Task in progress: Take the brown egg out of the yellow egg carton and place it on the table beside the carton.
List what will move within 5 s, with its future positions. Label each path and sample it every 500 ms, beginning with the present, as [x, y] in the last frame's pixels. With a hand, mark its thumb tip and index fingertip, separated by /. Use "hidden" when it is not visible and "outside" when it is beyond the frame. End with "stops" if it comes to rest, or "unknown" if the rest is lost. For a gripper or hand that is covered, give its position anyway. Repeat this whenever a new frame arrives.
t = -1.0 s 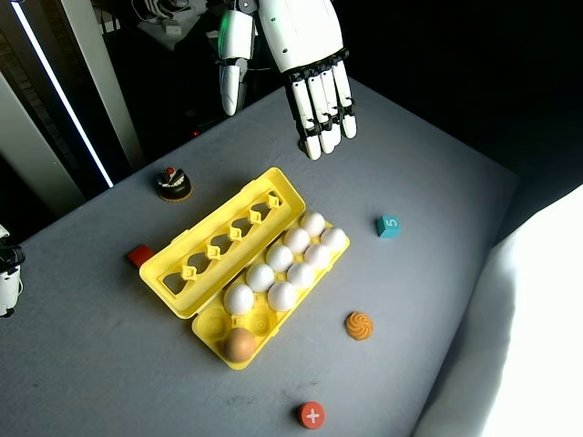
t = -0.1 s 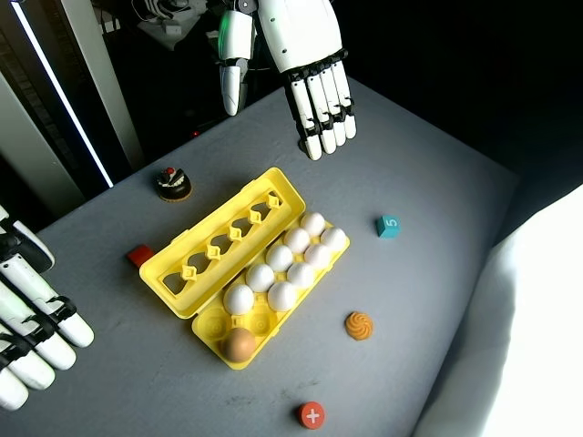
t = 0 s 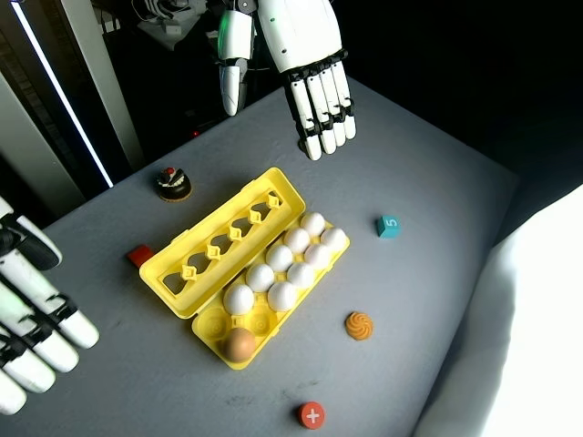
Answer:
left robot hand: [56, 261]/[93, 341] [126, 261]/[196, 361] [187, 310]/[215, 387] [219, 313]/[250, 367] [233, 321]/[265, 359] [234, 327]/[266, 358] [235, 328]/[269, 356] [237, 329]/[271, 354] [212, 369]/[245, 398] [193, 400]/[226, 430] [206, 385]/[237, 415]
right robot hand: [231, 113]/[315, 157] [231, 113]/[315, 157] [231, 114]/[315, 157] [232, 114]/[316, 157] [232, 114]/[316, 158] [231, 114]/[314, 159] [230, 115]/[312, 159] [229, 115]/[309, 160] [216, 116]/[298, 165] [210, 116]/[294, 167] [215, 116]/[299, 167]

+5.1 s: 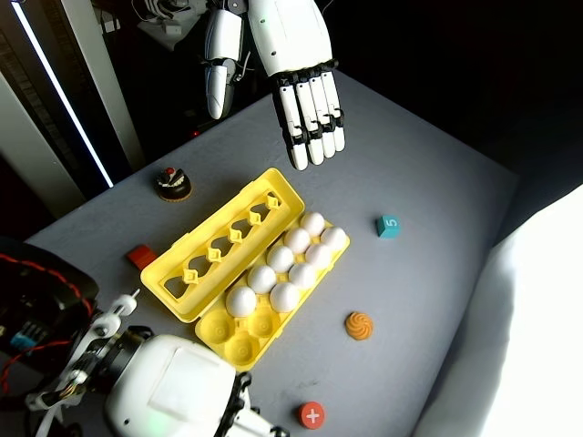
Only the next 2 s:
left robot hand: [210, 381]/[240, 410] [210, 377]/[244, 404] [206, 375]/[244, 406] [182, 390]/[208, 430] [112, 319]/[171, 425]
right robot hand: [216, 117]/[301, 168] [218, 117]/[303, 167] [220, 117]/[304, 166] [226, 117]/[312, 165] [227, 117]/[315, 165]

